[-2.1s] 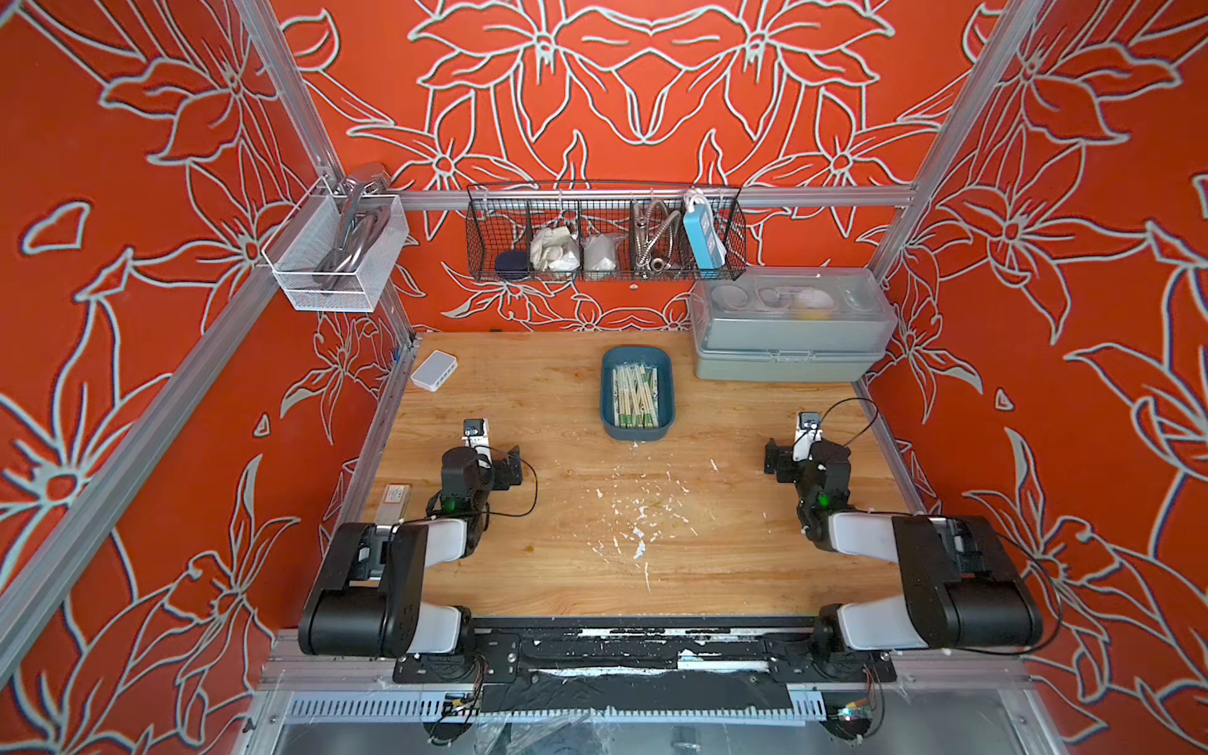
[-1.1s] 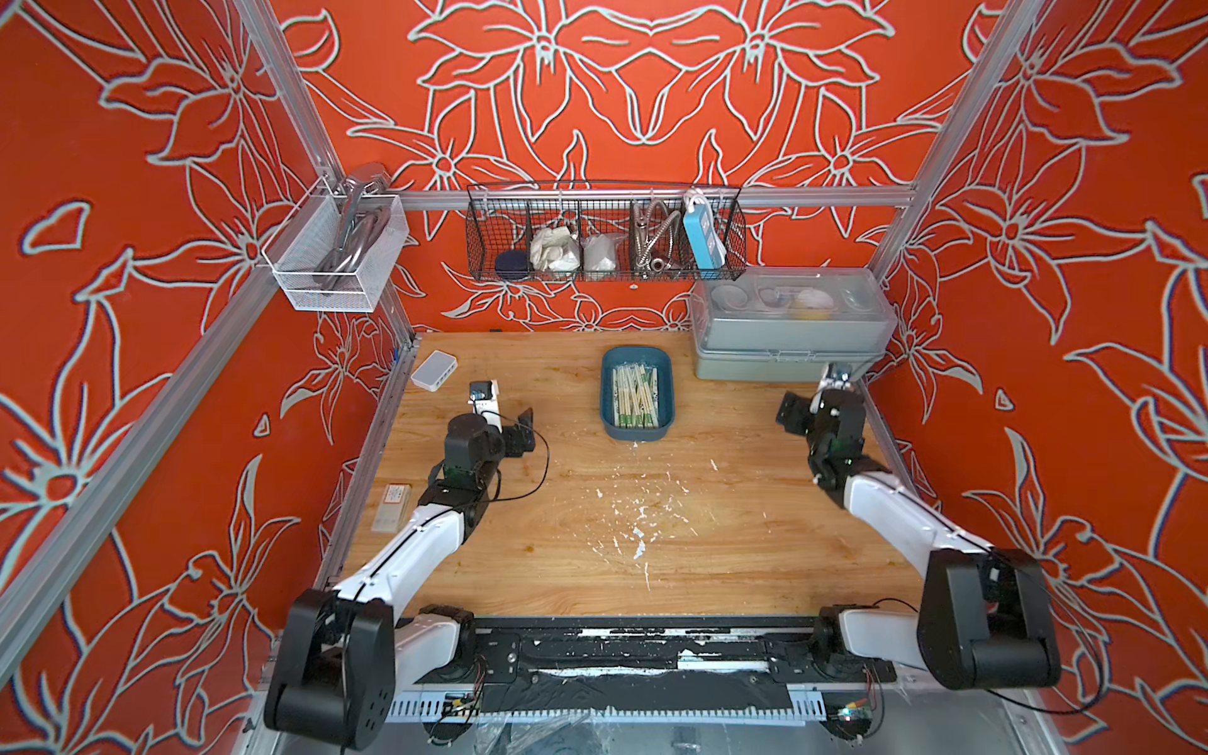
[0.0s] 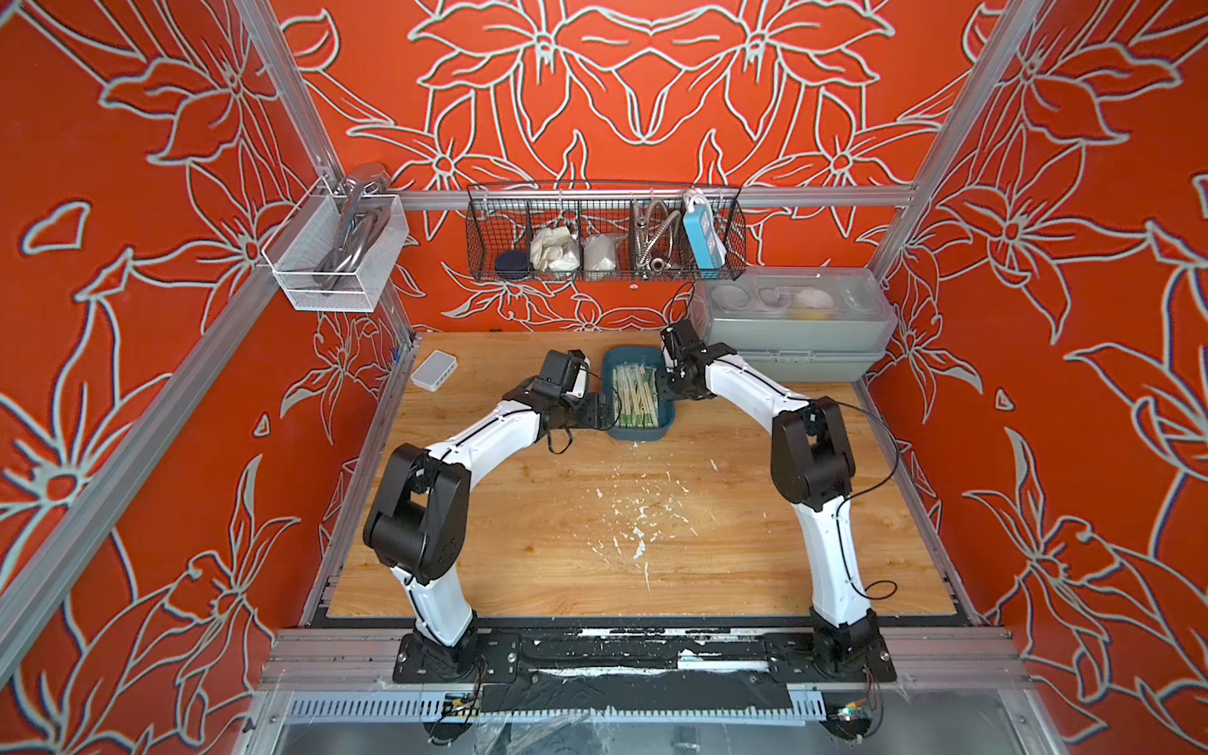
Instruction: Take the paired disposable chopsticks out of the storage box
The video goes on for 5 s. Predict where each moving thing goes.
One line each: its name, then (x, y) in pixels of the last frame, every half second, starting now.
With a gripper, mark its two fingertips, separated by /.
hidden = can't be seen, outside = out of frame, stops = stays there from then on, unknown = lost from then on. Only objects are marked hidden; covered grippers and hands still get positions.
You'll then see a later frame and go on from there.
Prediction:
teal storage box: (636, 391) (645, 415) (657, 450) (650, 459) (646, 460) stops
wrapped disposable chopstick pair: (642, 394) (650, 419) (664, 453) (655, 462) stops
wrapped disposable chopstick pair: (636, 394) (644, 419) (658, 453) (650, 463) (646, 463) stops
wrapped disposable chopstick pair: (629, 396) (636, 421) (649, 455) (640, 464) stops
robot's left gripper: (581, 411)/(611, 411) (570, 419)/(600, 418) (547, 472)/(578, 476) (547, 487)/(580, 495) stops
robot's right gripper: (662, 391)/(676, 390) (671, 404)/(675, 404) (698, 459)/(702, 460) (677, 460)/(681, 461) (669, 453)/(682, 453) (650, 437)/(667, 432) (638, 450)/(652, 445) (634, 453)/(645, 449) (634, 451)/(640, 449) (634, 445)/(640, 444) (636, 442)/(648, 439)

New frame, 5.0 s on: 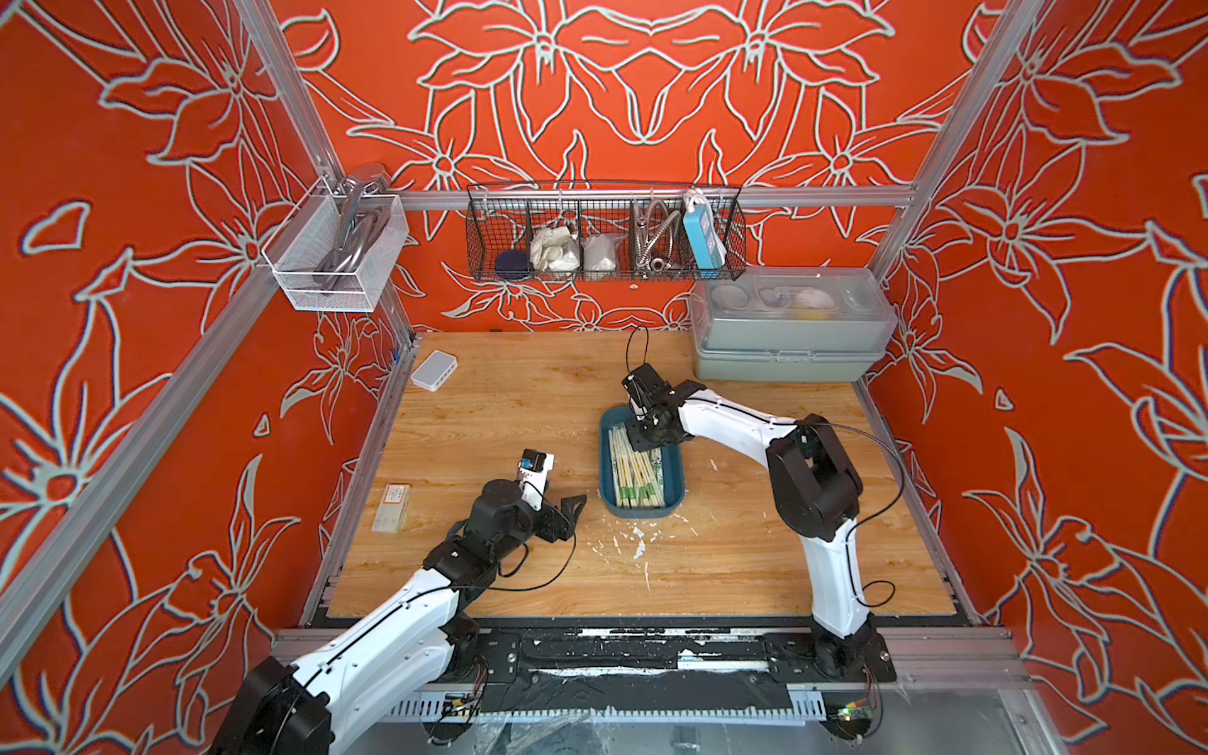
wrapped disposable chopstick pair: (646, 462) (648, 463) (651, 464) (653, 464) (652, 464) (658, 461) (671, 450) (706, 462) stops
robot's left gripper: (550, 485)/(585, 499) (550, 485)/(585, 499) (549, 485)/(585, 499) (549, 485)/(585, 499) (549, 485)/(585, 499) (549, 485)/(585, 500) (548, 485)/(585, 499) (549, 486)/(586, 500) (548, 485)/(585, 499) (530, 478)/(567, 482) (597, 437)/(632, 443)
robot's right gripper: (636, 442)/(648, 439) (632, 444)/(645, 441) (630, 443)/(643, 440) (641, 444)/(646, 442) (641, 444)/(648, 442) (643, 441)/(647, 440) (666, 401)/(670, 401) (699, 433)/(703, 434) (690, 436)/(702, 436) (681, 420)/(716, 422) (698, 425)/(736, 421)

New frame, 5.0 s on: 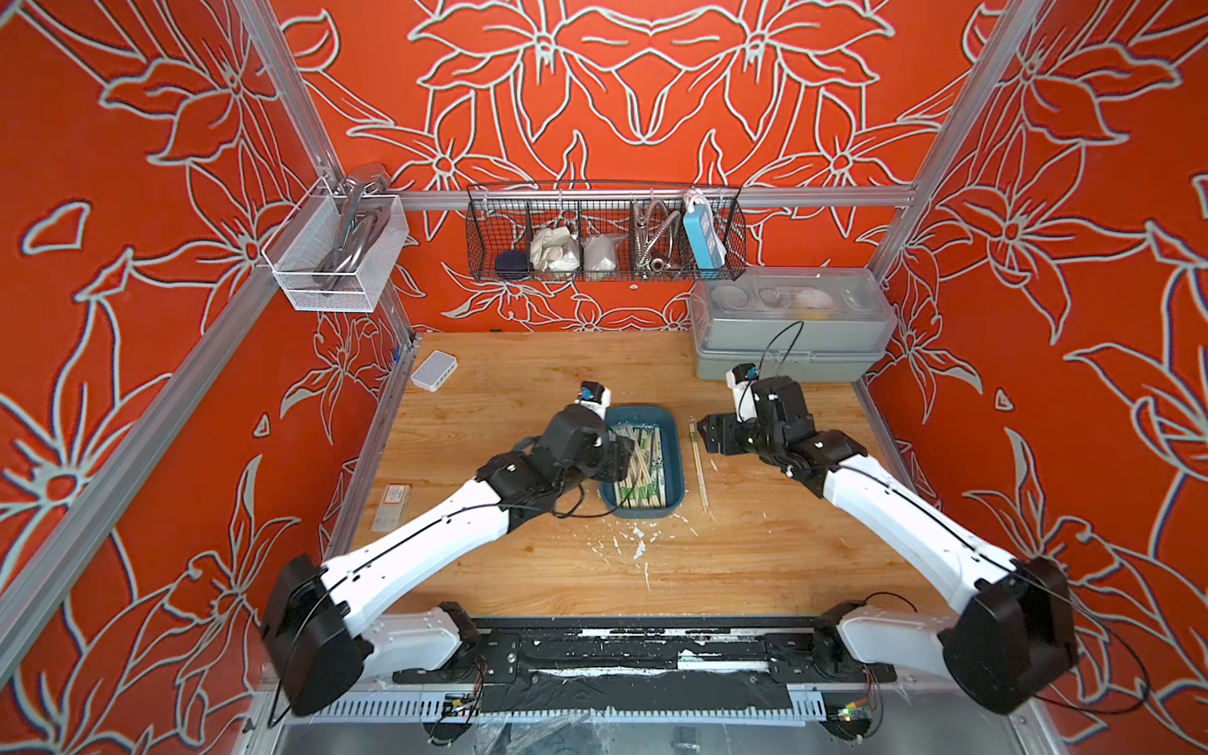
robot's left gripper: (597, 437)/(632, 443) (638, 466)/(665, 473) (632, 459)/(655, 462) (637, 456)/(657, 458) (637, 459)/(654, 461) (637, 458)/(650, 459) (639, 454)/(647, 455) (637, 451)/(652, 453) (638, 457)/(648, 459) (640, 457)/(645, 458) (641, 443)/(645, 444)
robot's right gripper: (698, 425)/(736, 421) (712, 469)/(749, 462) (712, 458)/(750, 452) (710, 465)/(747, 459) stops

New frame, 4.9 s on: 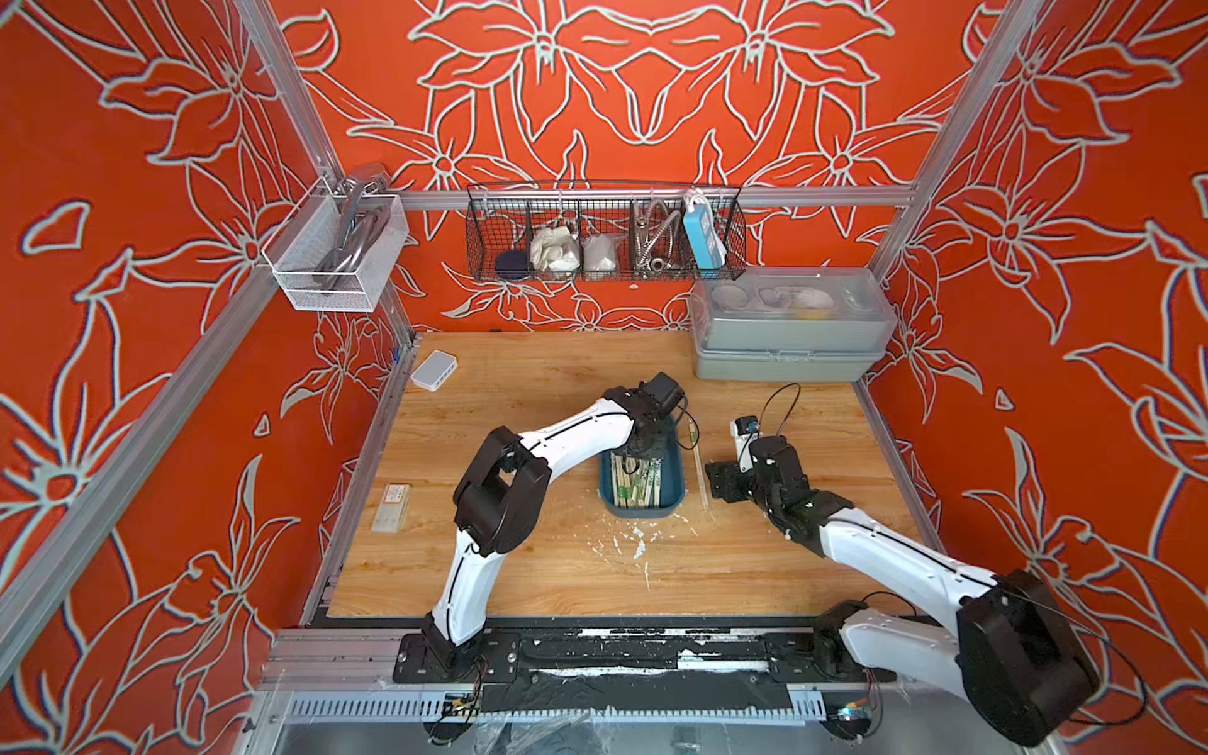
wrapped disposable chopstick pair: (640, 459) (613, 447) (569, 466) stops
robot's left gripper: (641, 447)/(645, 448) (617, 431)/(621, 431) (568, 452)/(571, 451) (574, 462)/(578, 461) (573, 460)/(582, 459) (565, 460)/(580, 458) (533, 469)/(561, 467) (527, 482)/(568, 494) stops
robot's right gripper: (706, 467)/(742, 461) (705, 466)/(743, 460) (702, 464)/(739, 458) (700, 468)/(736, 462) (700, 468)/(736, 462) (700, 466)/(737, 459) (686, 449)/(720, 440) (651, 438)/(672, 433) (640, 443)/(653, 439) (635, 450)/(650, 447) (624, 454)/(638, 451)

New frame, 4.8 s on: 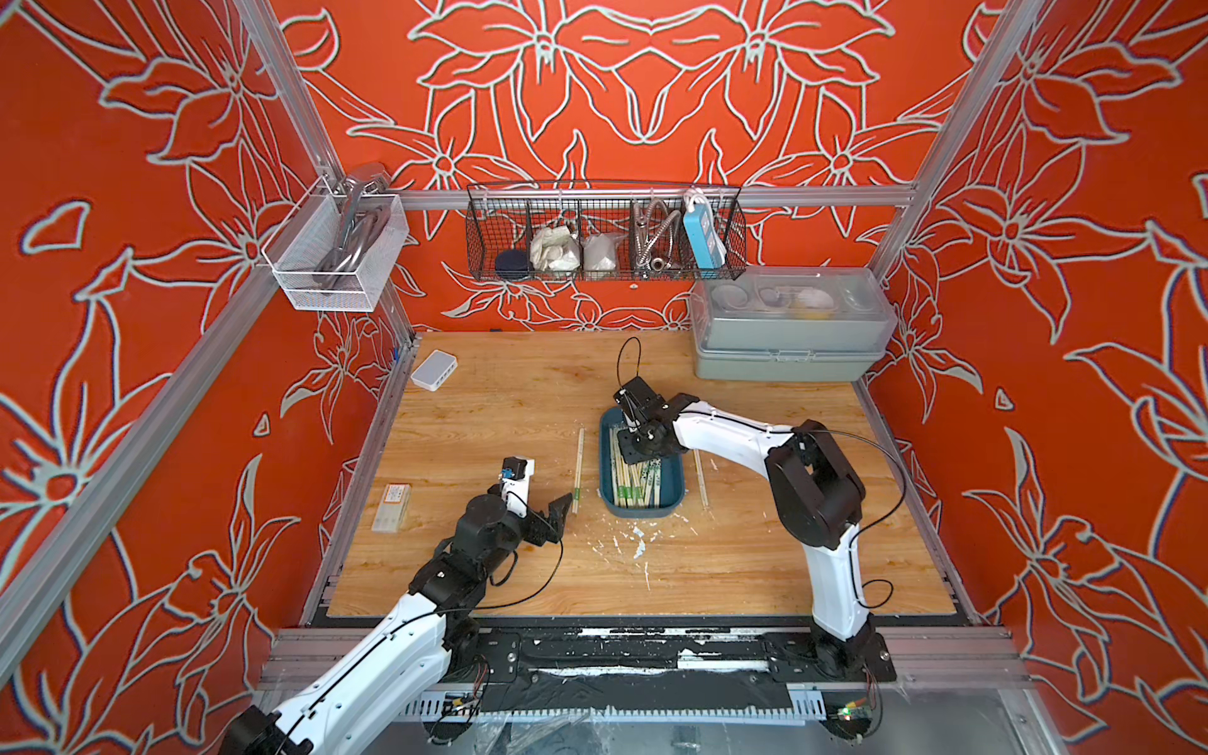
wrapped disposable chopstick pair: (630, 464) (630, 464) (630, 464) (630, 464) (630, 464) (630, 464) (630, 464) (633, 460) (664, 450) (701, 439) (714, 451)
robot's right gripper: (626, 454)/(641, 451) (625, 454)/(638, 451) (626, 455)/(634, 453) (627, 452)/(631, 451) (626, 452)/(634, 450) (625, 454)/(635, 452) (627, 453)/(631, 452) (629, 450)/(632, 450) (634, 423)/(637, 422) (687, 415)/(691, 415) (718, 443)/(721, 443)

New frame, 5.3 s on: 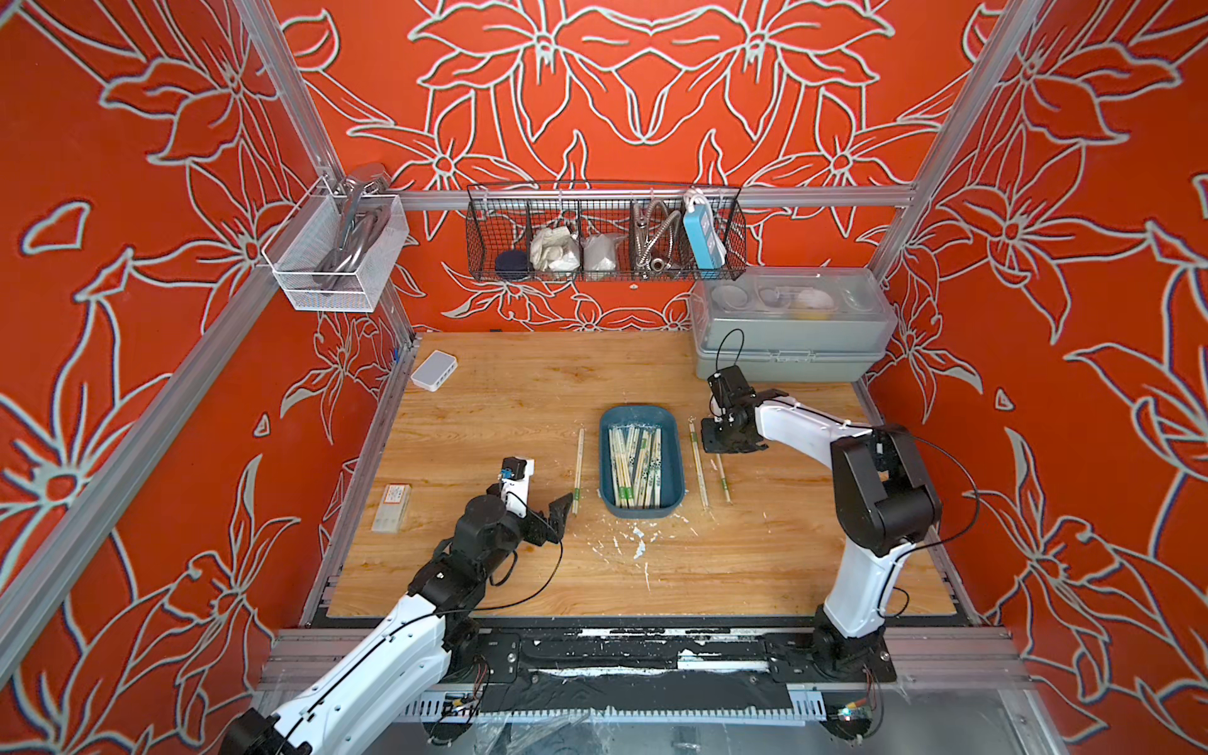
robot's left gripper: (527, 482)/(571, 496) (527, 482)/(570, 496) (524, 481)/(569, 494) (584, 440)/(623, 449) (636, 451)/(661, 458) (638, 452)/(658, 457) (638, 455)/(654, 459) (643, 455)/(649, 456) (644, 450)/(646, 451) (638, 449)/(641, 449) (628, 446)/(637, 448)
robot's right gripper: (714, 445)/(717, 445) (713, 447)/(719, 447) (711, 441)/(727, 441) (709, 457)/(736, 454) (719, 469)/(748, 463) stops

